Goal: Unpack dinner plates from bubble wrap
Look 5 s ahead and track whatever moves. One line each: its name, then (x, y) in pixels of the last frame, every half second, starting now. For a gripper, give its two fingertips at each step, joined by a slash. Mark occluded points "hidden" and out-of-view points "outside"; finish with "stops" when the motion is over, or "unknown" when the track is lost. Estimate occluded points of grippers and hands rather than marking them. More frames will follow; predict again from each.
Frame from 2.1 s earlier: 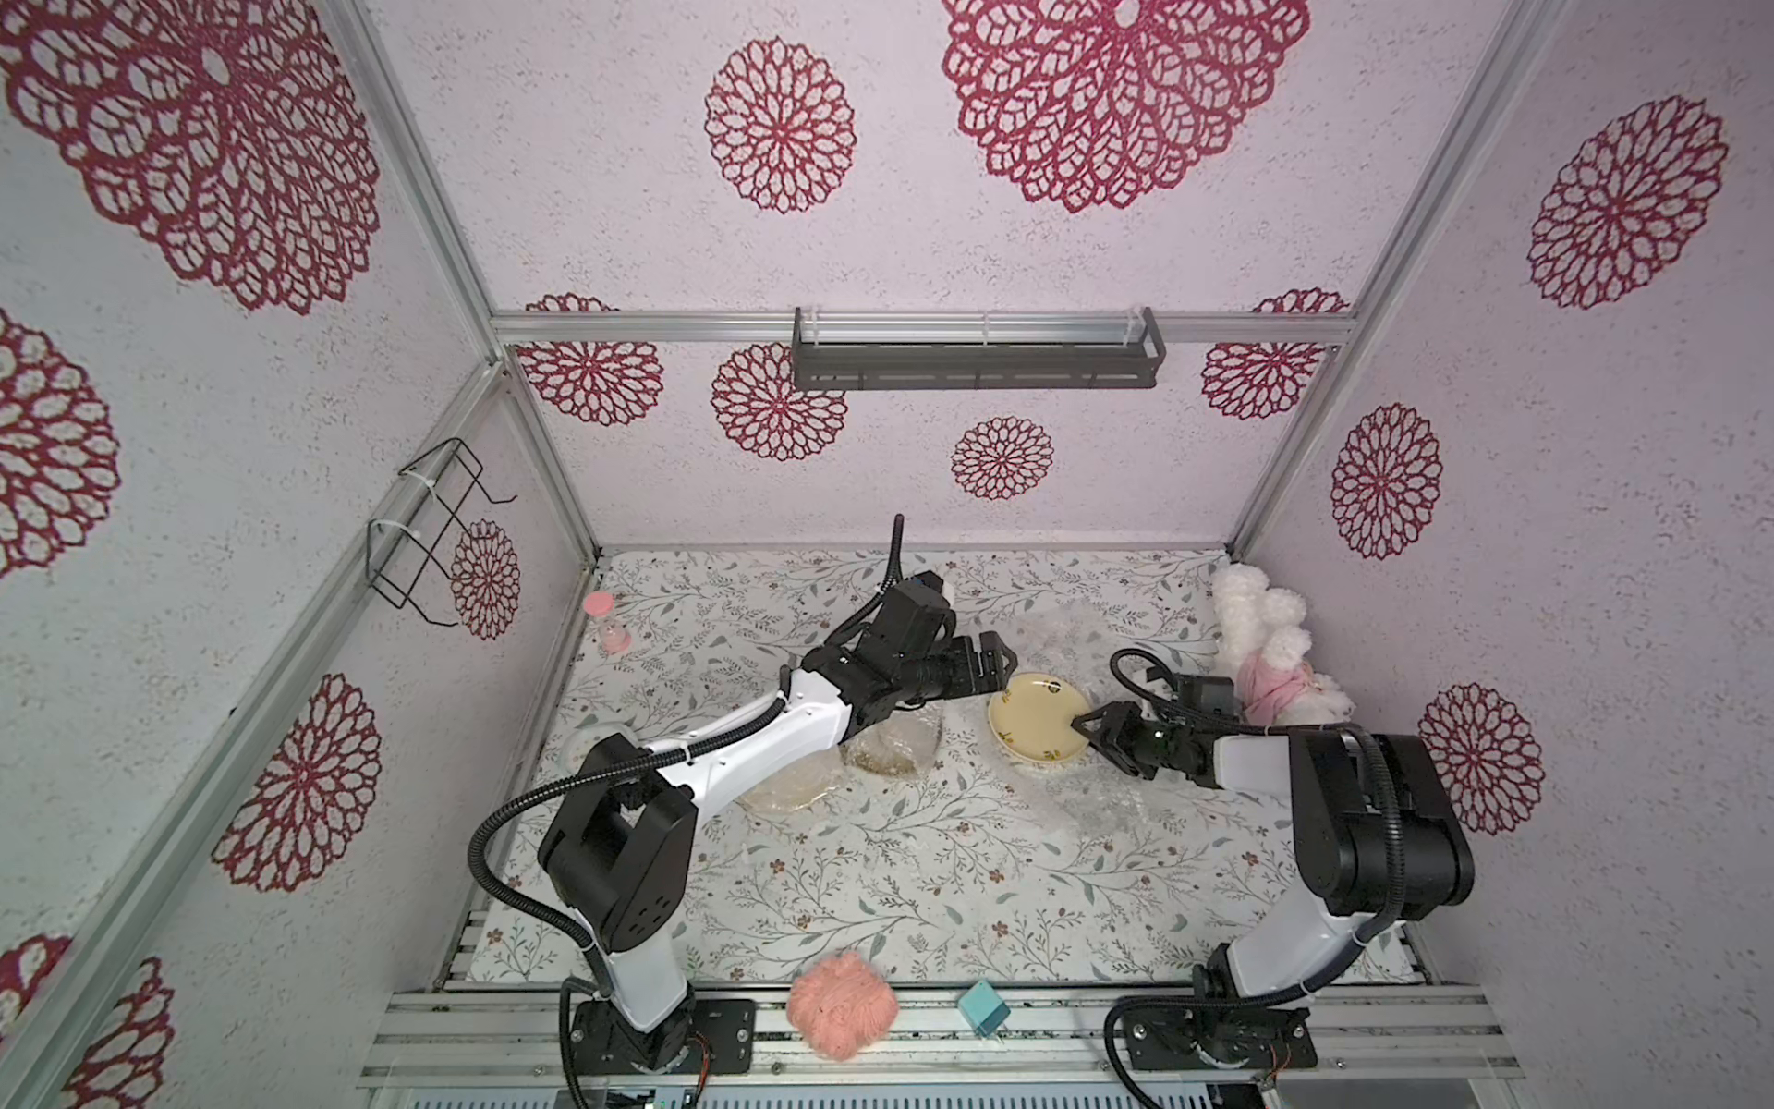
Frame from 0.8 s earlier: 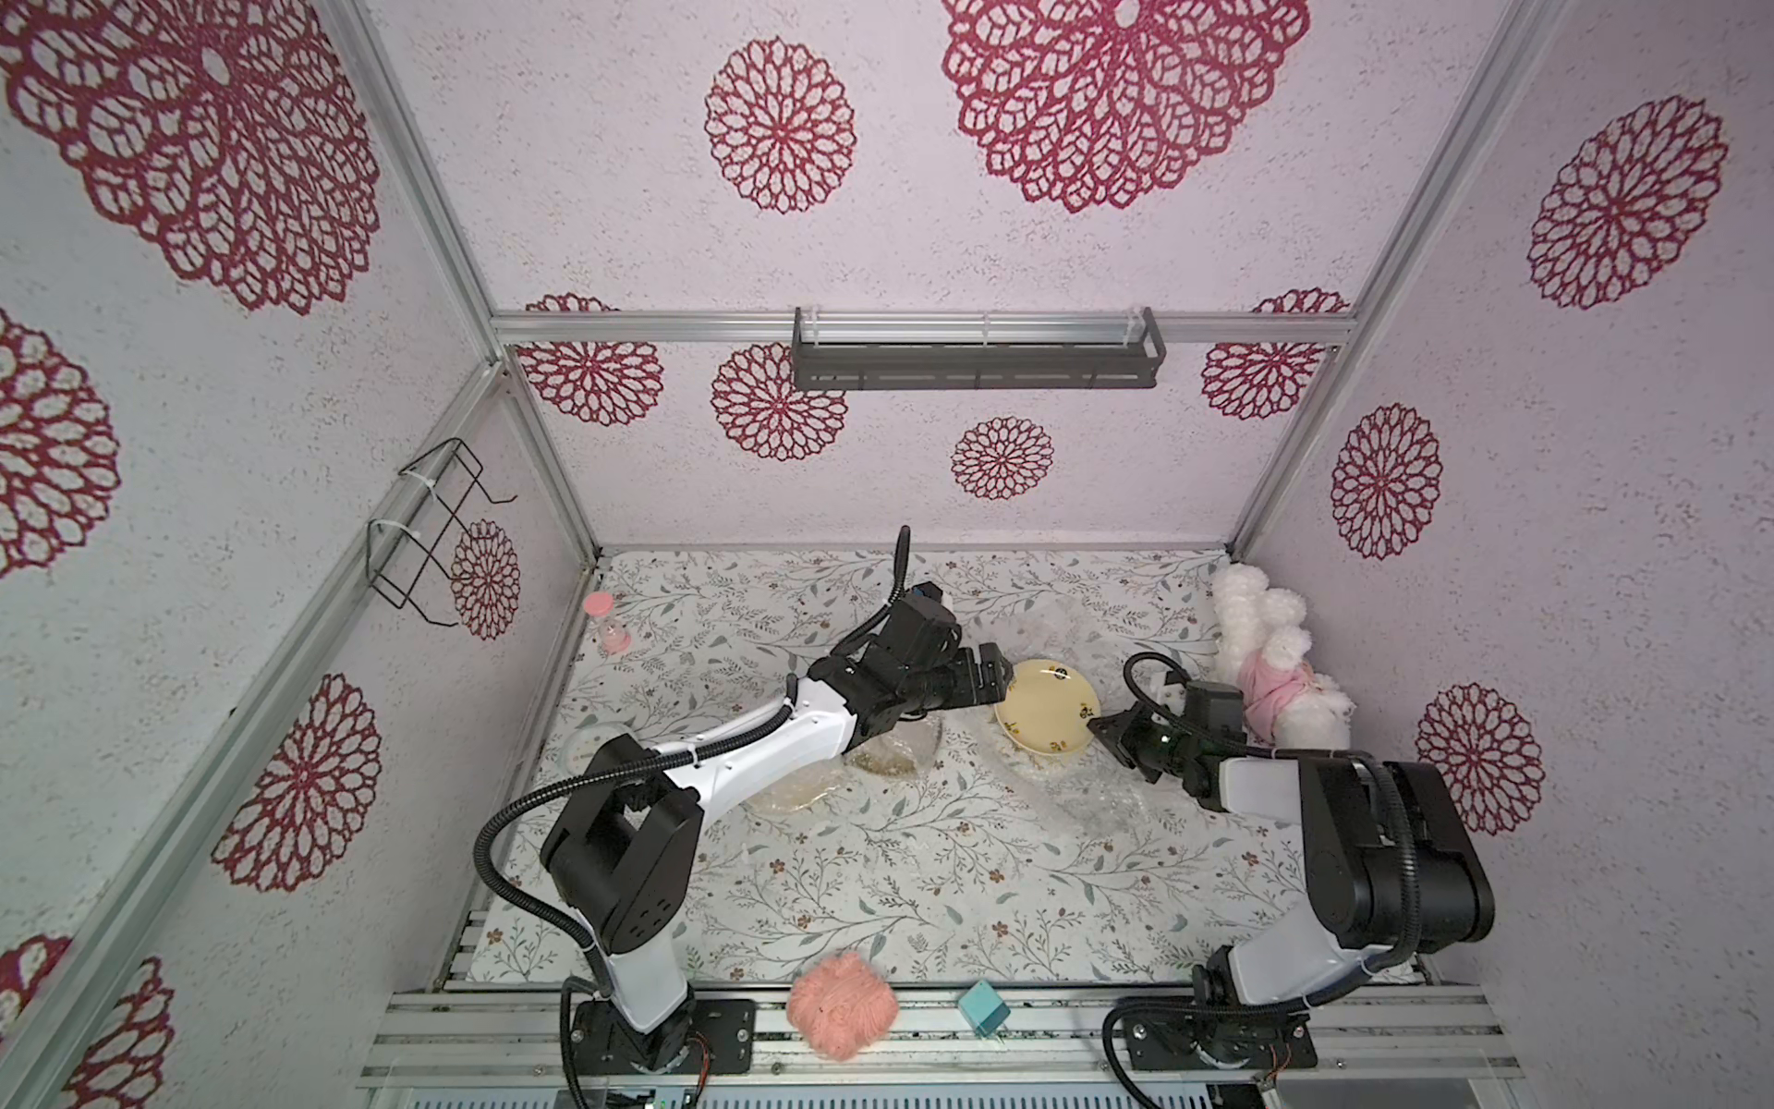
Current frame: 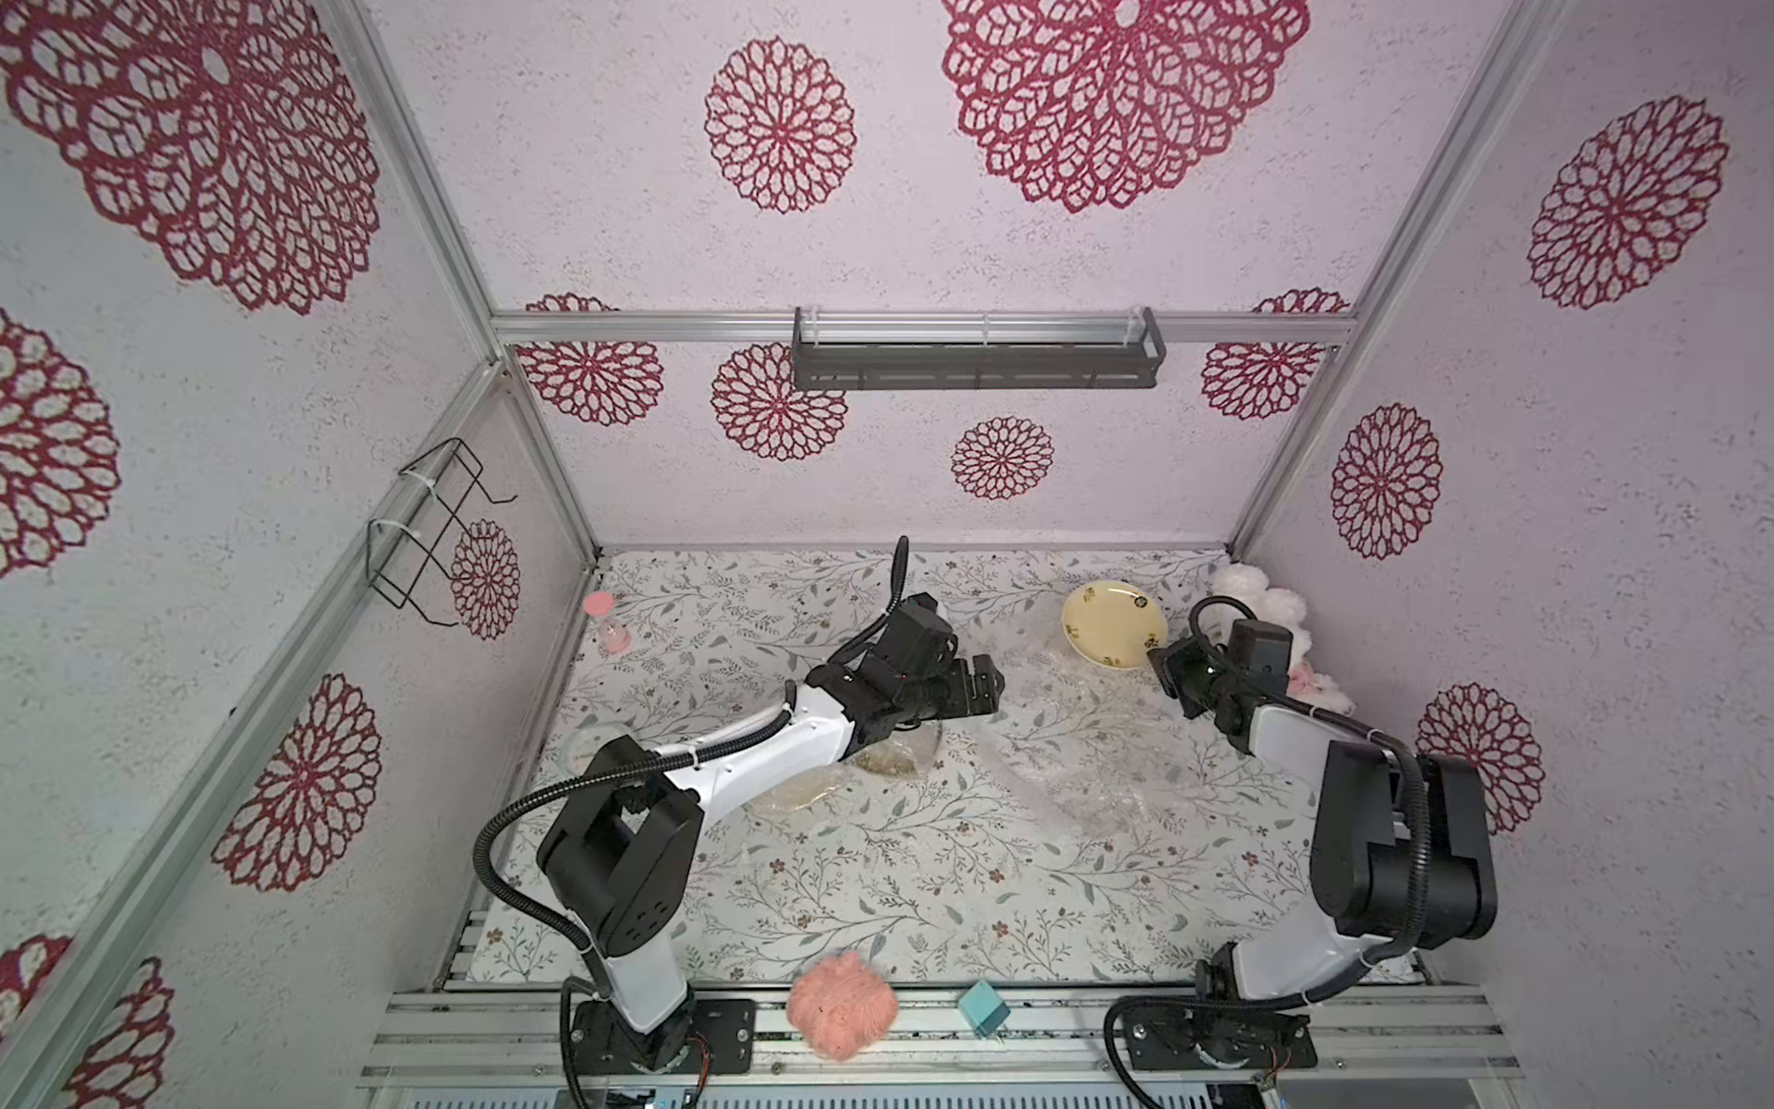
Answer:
cream plate: (1114, 621) (1139, 612) (1142, 622) (1148, 635) stops
robot's left gripper: (940, 692)/(1002, 682) (929, 694)/(992, 686) (925, 702)/(987, 695) (924, 704)/(986, 697) (923, 706)/(985, 700) (921, 714)/(983, 706) (931, 743)/(995, 731) (948, 753)/(1013, 738) (956, 756)/(1011, 739) (980, 745)/(1005, 737) (983, 707)/(985, 706)
robot's right gripper: (1153, 651)/(1154, 654) (1171, 645)/(1172, 648) (1172, 655)/(1173, 658) (1178, 665)/(1179, 669) (1176, 668)/(1178, 677) (1168, 664)/(1174, 685) (1175, 632)/(1195, 670) (1156, 688)/(1192, 733) (1163, 704)/(1196, 747) (1163, 720)/(1195, 765) (1163, 720)/(1194, 765)

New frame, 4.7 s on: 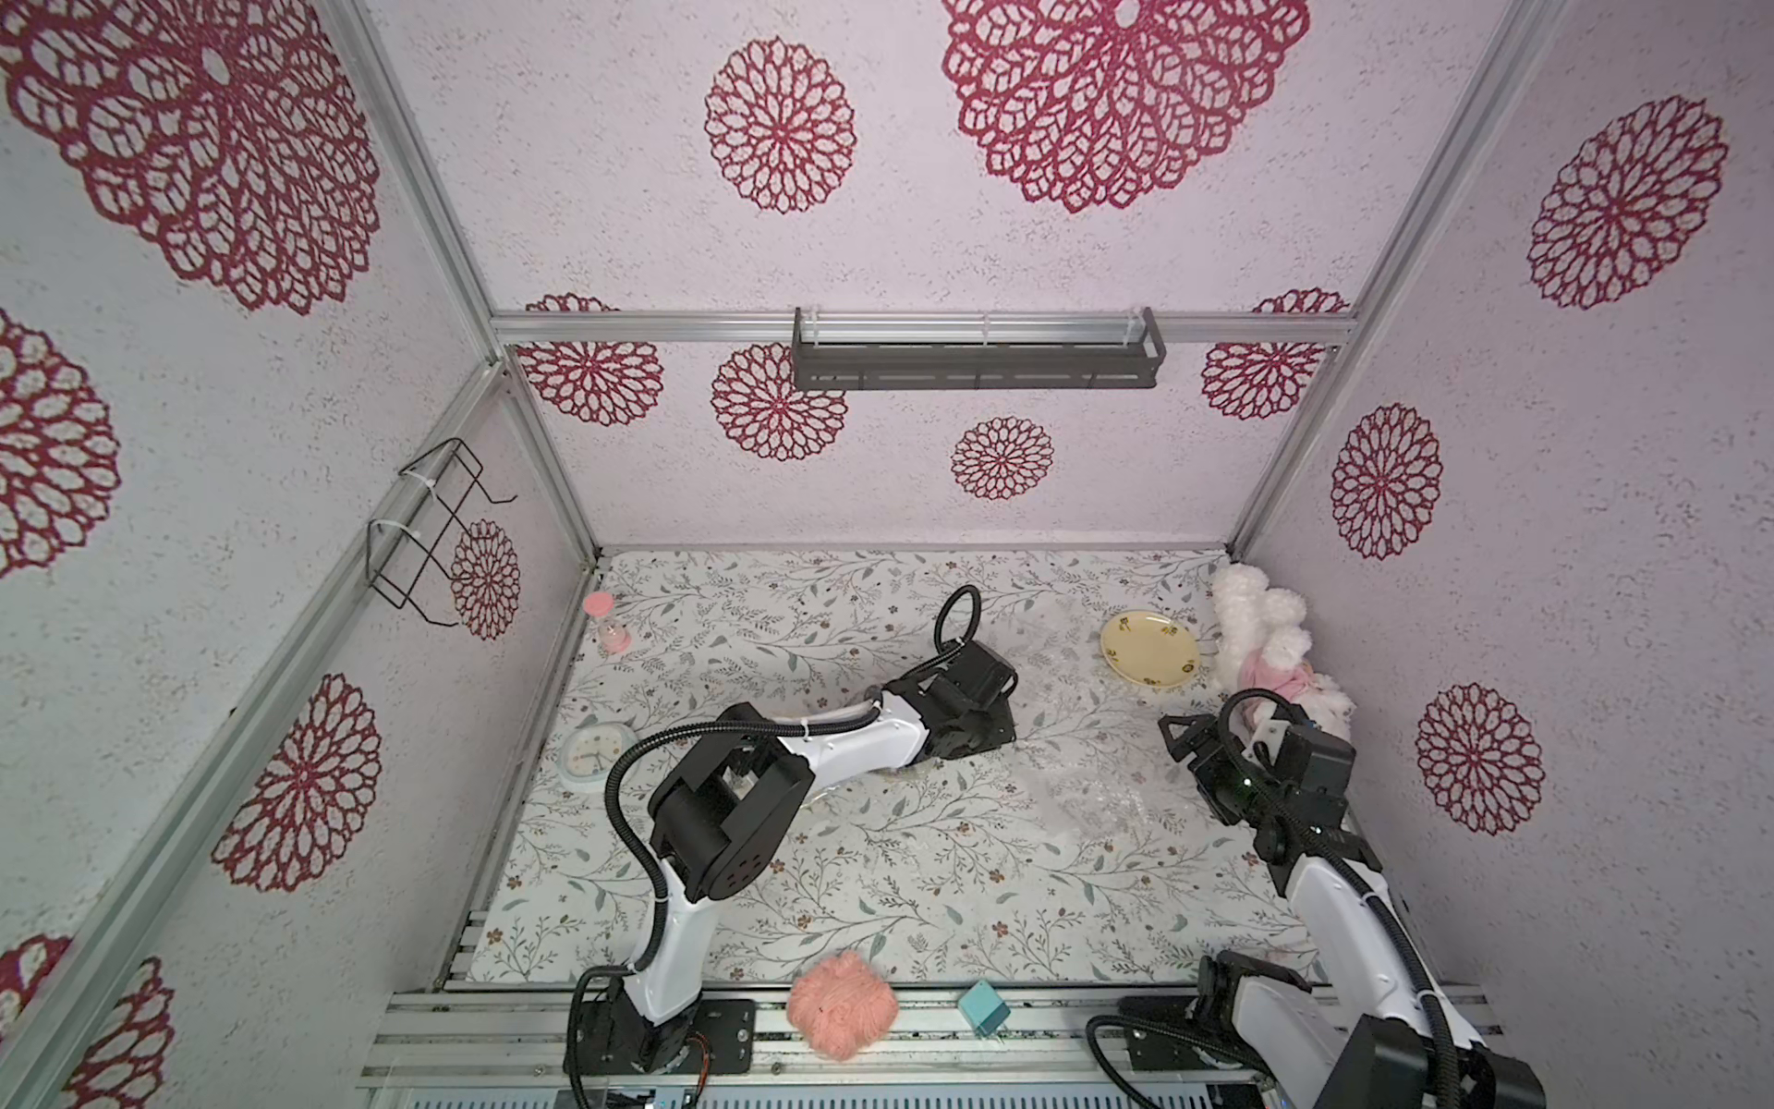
clear bubble wrap sheet: (1067, 737) (1031, 726) (933, 678) (837, 669) (772, 709) (761, 703) stops
robot's left gripper: (994, 728)/(997, 727) (964, 658)/(967, 658) (882, 612)/(884, 611) (759, 655)/(761, 654) (709, 688)/(711, 686) (695, 709)/(718, 690) (685, 704)/(743, 661) (722, 672)/(782, 634) (771, 679)/(829, 645) (765, 689)/(824, 655) (764, 698)/(822, 664)
robot's right gripper: (1162, 721)/(1194, 765) (1162, 720)/(1193, 765) (1162, 720)/(1193, 765) (1161, 721)/(1192, 765) (1159, 723)/(1190, 766) (1159, 724)/(1193, 766) (1157, 727)/(1192, 769) (1097, 720)/(1140, 753) (989, 736)/(1021, 751) (933, 726)/(961, 740) (913, 723)/(937, 735)

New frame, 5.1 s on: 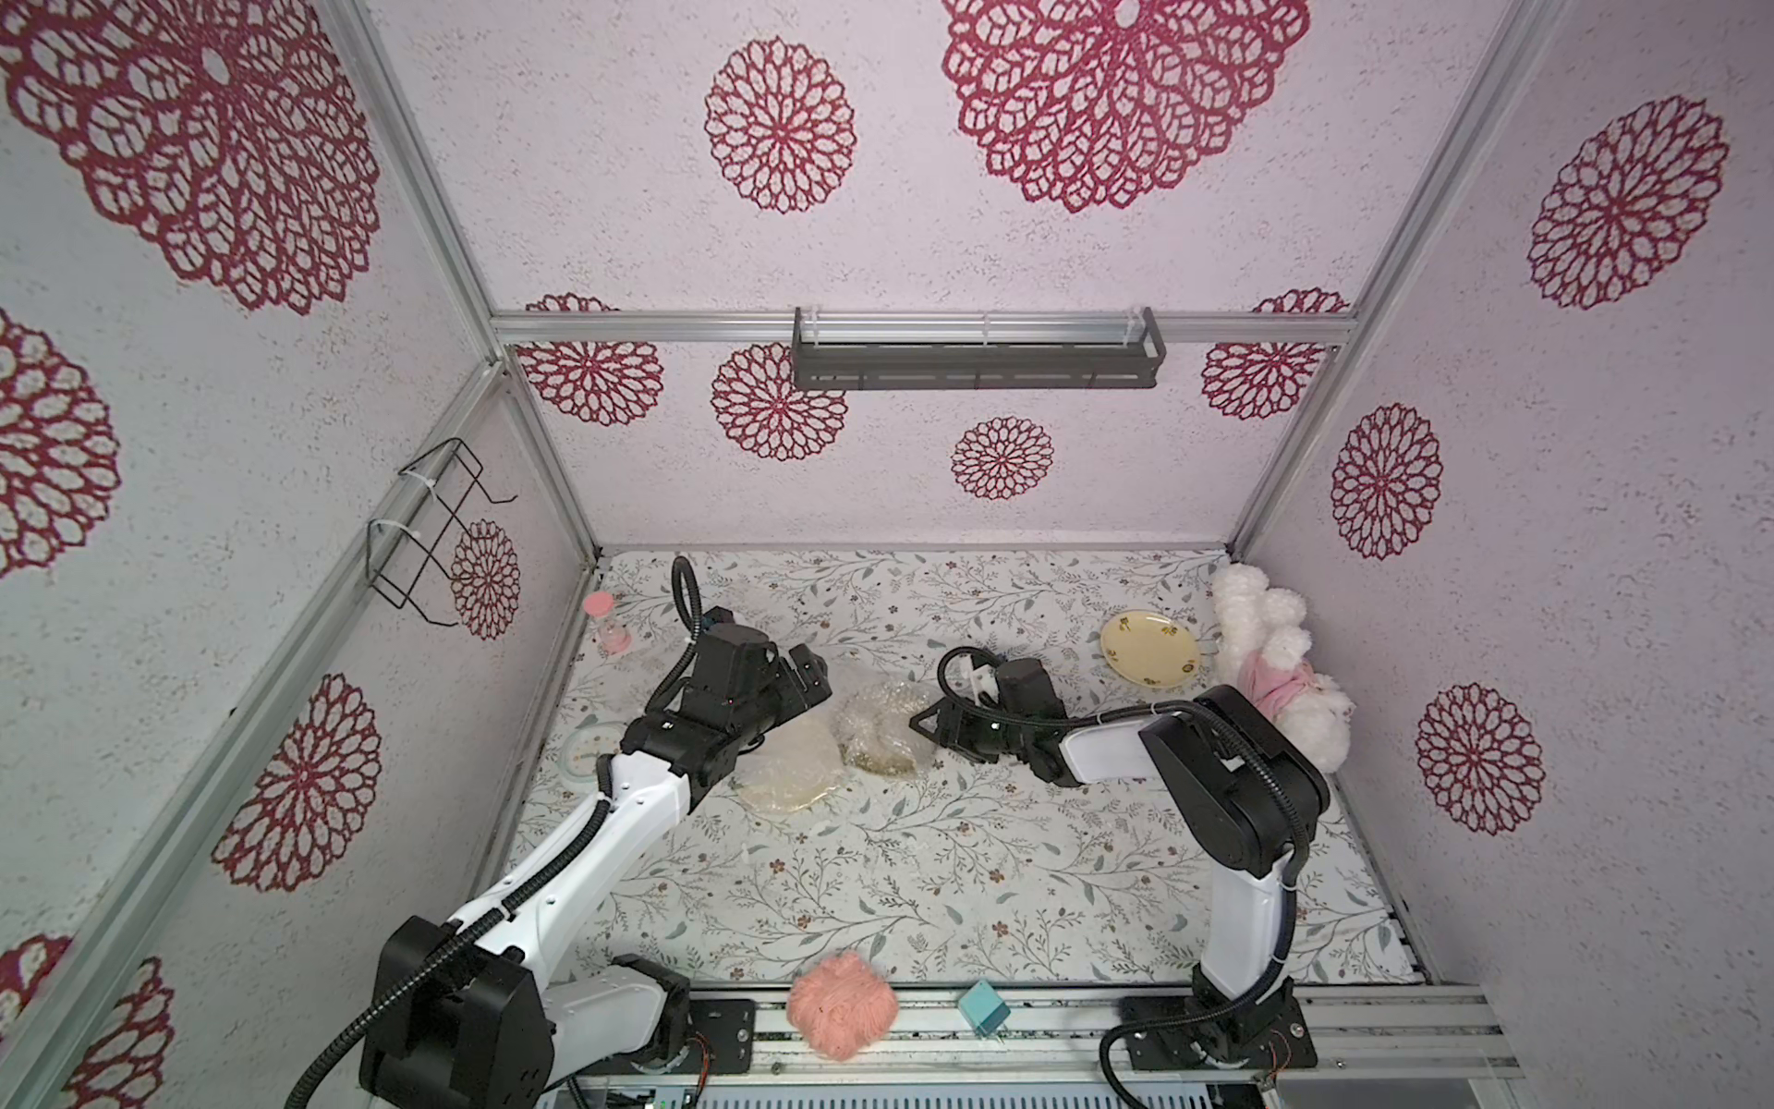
dark-rimmed yellow plate: (890, 732) (890, 732) (907, 732) (953, 738) (1003, 754) (1024, 766) stops
clear bubble wrap sheet: (890, 726) (890, 726) (907, 729) (956, 732) (1003, 749) (1024, 763) stops
robot's left gripper: (764, 698)/(822, 664) (766, 700)/(824, 667) (765, 703)/(827, 676) (783, 702)/(844, 677) (896, 733)/(954, 708) (940, 744)/(981, 725) (955, 767)/(990, 754) (966, 775)/(997, 766) (975, 774)/(986, 771) stops
robot's right gripper: (910, 723)/(933, 734) (924, 729)/(932, 733) (948, 723)/(953, 726) (996, 731)/(1001, 734) (1052, 749)/(1059, 752) (1059, 754)/(1098, 771) (1064, 754)/(1112, 765) (1034, 774)/(1088, 770) (1013, 789)/(1063, 777) (1022, 779)/(1062, 768) (1034, 769)/(1039, 768)

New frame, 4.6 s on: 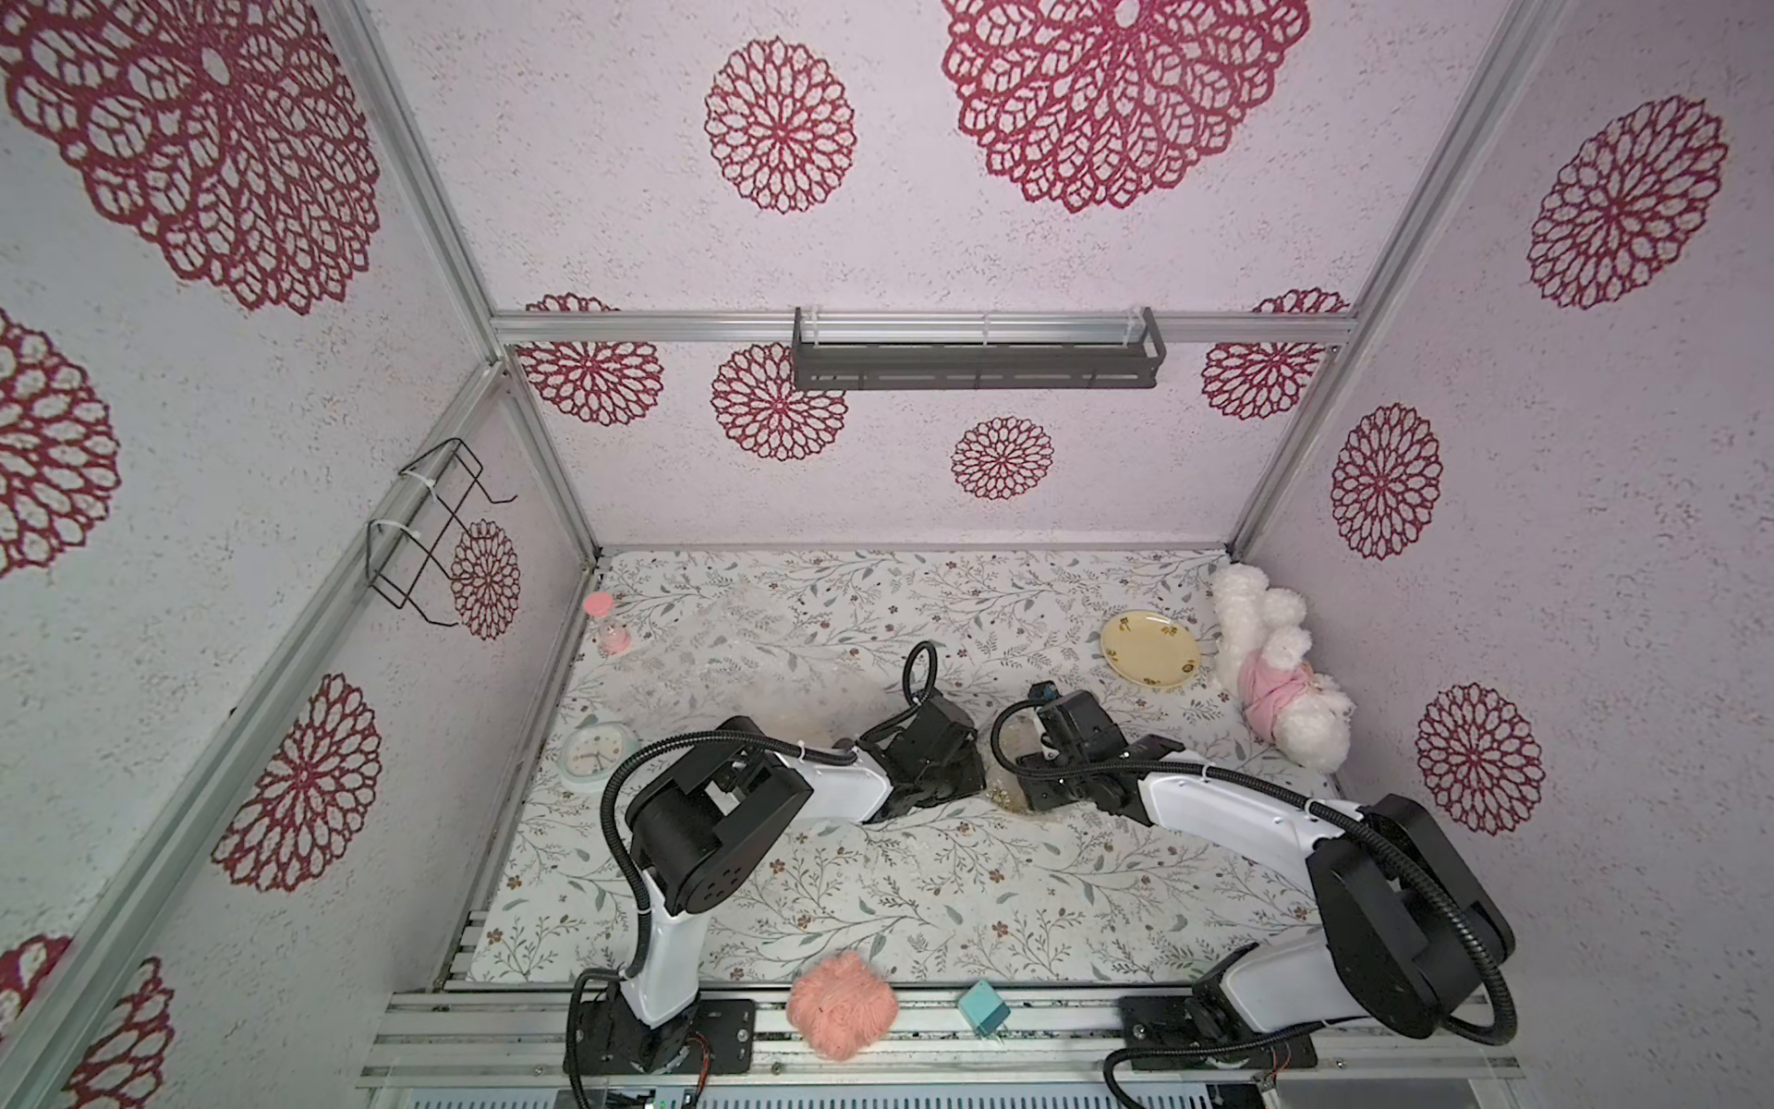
robot's left gripper: (974, 775)/(983, 772) (975, 771)/(981, 769) (976, 769)/(981, 768) (974, 770)/(979, 769) (974, 770)/(979, 768) (975, 766)/(980, 764) (969, 768)/(973, 767) (965, 766)/(969, 765) (964, 765)/(969, 764) (963, 764)/(967, 762) (931, 745)/(965, 738)
robot's right gripper: (1020, 779)/(1060, 769) (1041, 769)/(1044, 768) (1056, 764)/(1059, 765) (1058, 760)/(1060, 760) (1068, 753)/(1070, 754) (1096, 761)/(1098, 762) (1126, 761)/(1147, 775) (1079, 706)/(1112, 722) (1046, 760)/(1075, 778) (1081, 776)/(1109, 798) (1085, 775)/(1114, 797)

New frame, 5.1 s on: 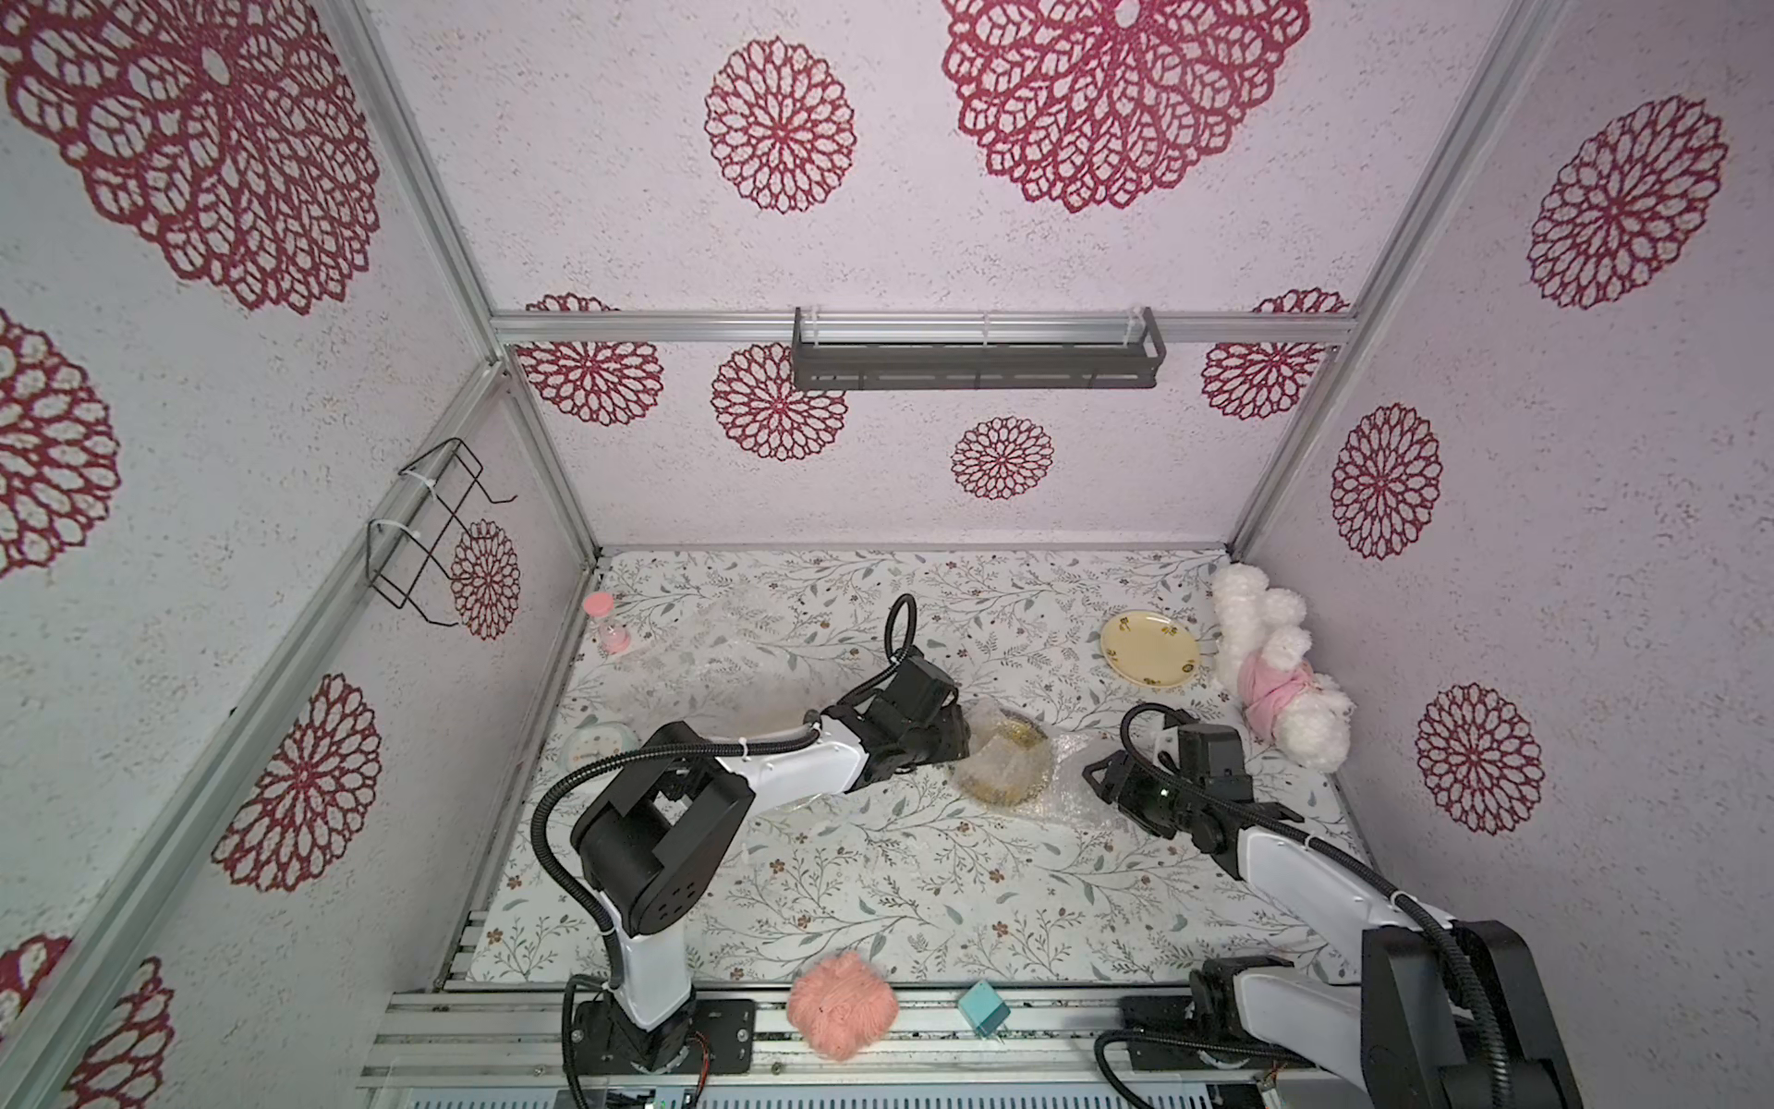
clear bubble wrap sheet: (1026, 768) (1026, 771) (1026, 774) (1024, 774) (1022, 777) (1020, 786) (1018, 795) (1014, 802) (999, 799) stops
robot's left gripper: (930, 737)/(967, 730) (924, 716)/(983, 714) (940, 728)/(992, 741) (932, 737)/(989, 740) (923, 780)/(985, 755) (933, 791)/(989, 759) (948, 817)/(996, 796) (951, 825)/(954, 824) (925, 766)/(928, 766) (869, 776)/(925, 786) (886, 697)/(955, 712)
robot's right gripper: (1085, 771)/(1114, 792) (1099, 730)/(1130, 748) (1111, 727)/(1140, 747) (1106, 735)/(1134, 754) (1095, 748)/(1123, 766) (1094, 747)/(1122, 764) (1079, 761)/(1108, 777) (1072, 763)/(1102, 779) (1065, 754)/(1098, 767) (1038, 769)/(1078, 769) (1048, 757)/(1085, 762)

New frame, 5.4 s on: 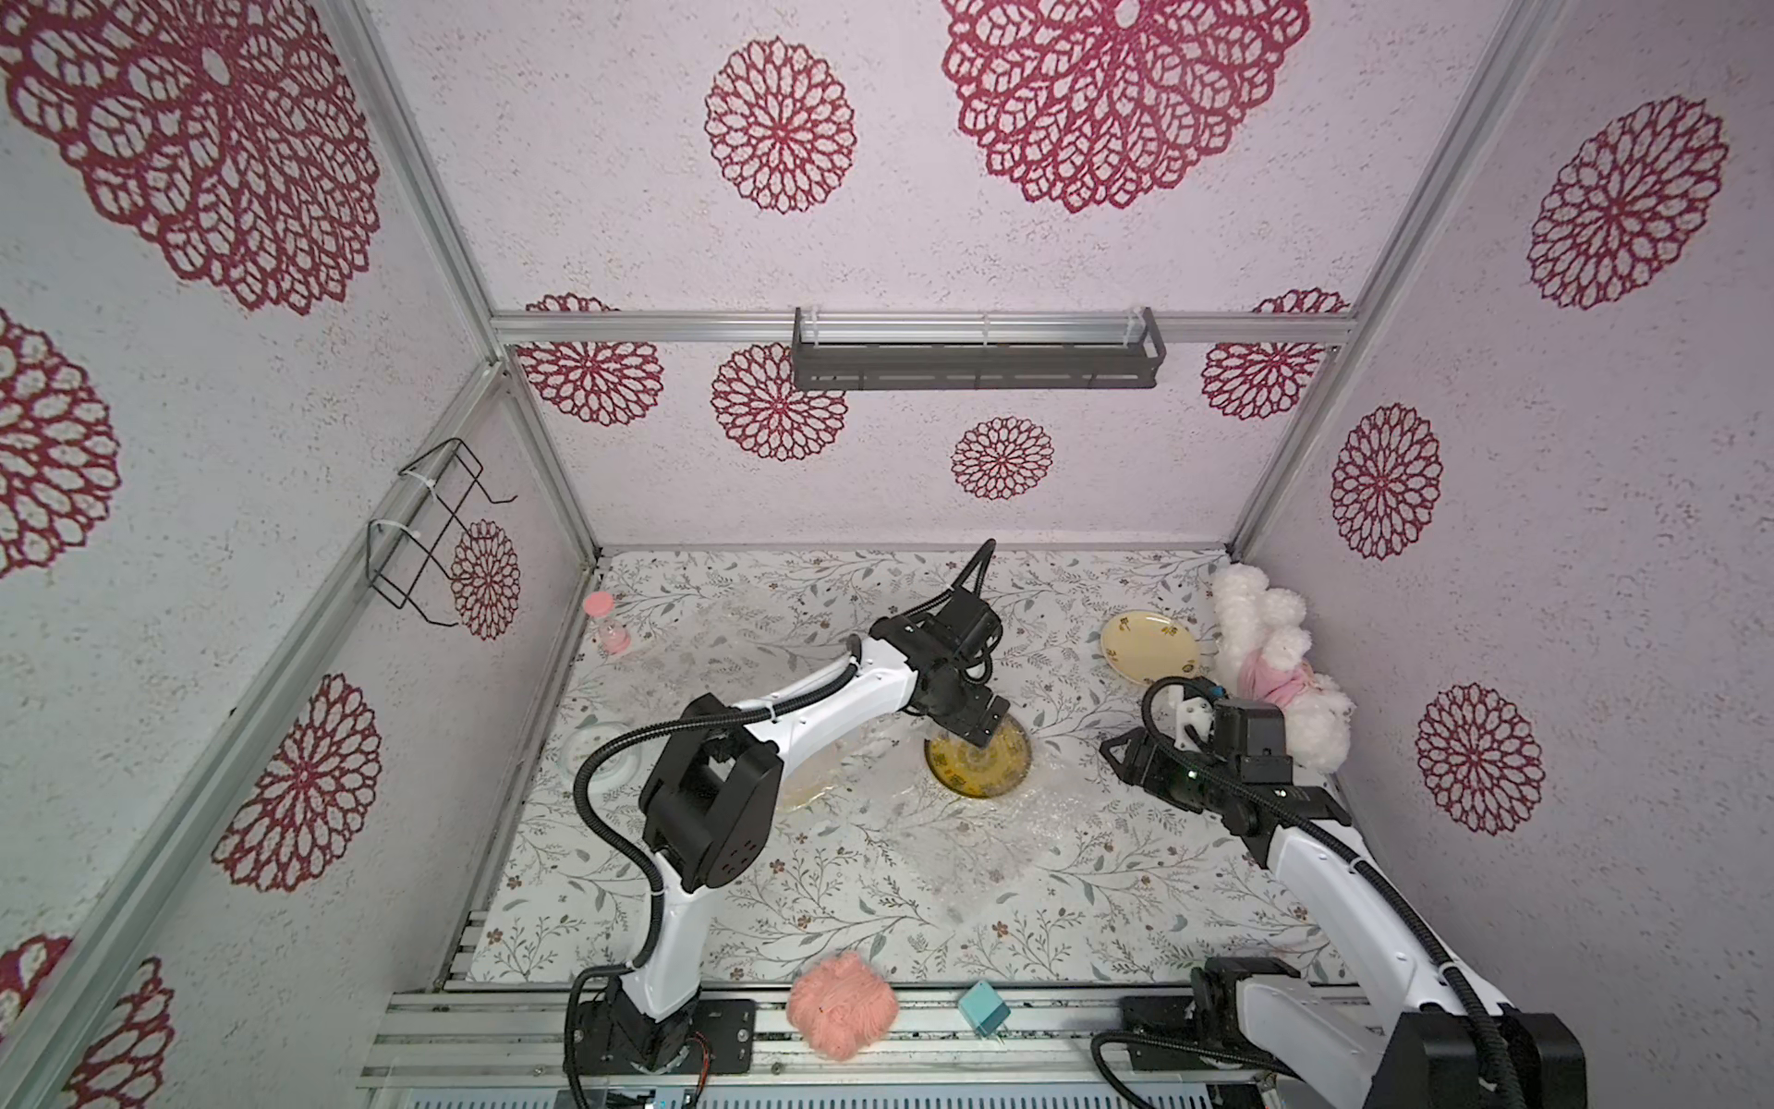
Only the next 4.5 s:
robot's left gripper: (935, 699)/(993, 731) (940, 711)/(985, 747) (938, 708)/(941, 710) (905, 657)/(939, 673) (873, 648)/(908, 657) (843, 645)/(887, 648) (808, 640)/(871, 627) (804, 687)/(865, 664) (800, 706)/(861, 682) (797, 719)/(856, 692)
robot's right gripper: (1101, 747)/(1133, 764) (1102, 767)/(1133, 785) (1101, 771)/(1132, 789) (1105, 777)/(1138, 794) (1064, 770)/(1104, 772) (998, 761)/(1045, 750) (971, 787)/(1022, 759) (984, 808)/(1025, 783) (1003, 773)/(1006, 771) (986, 785)/(1026, 761)

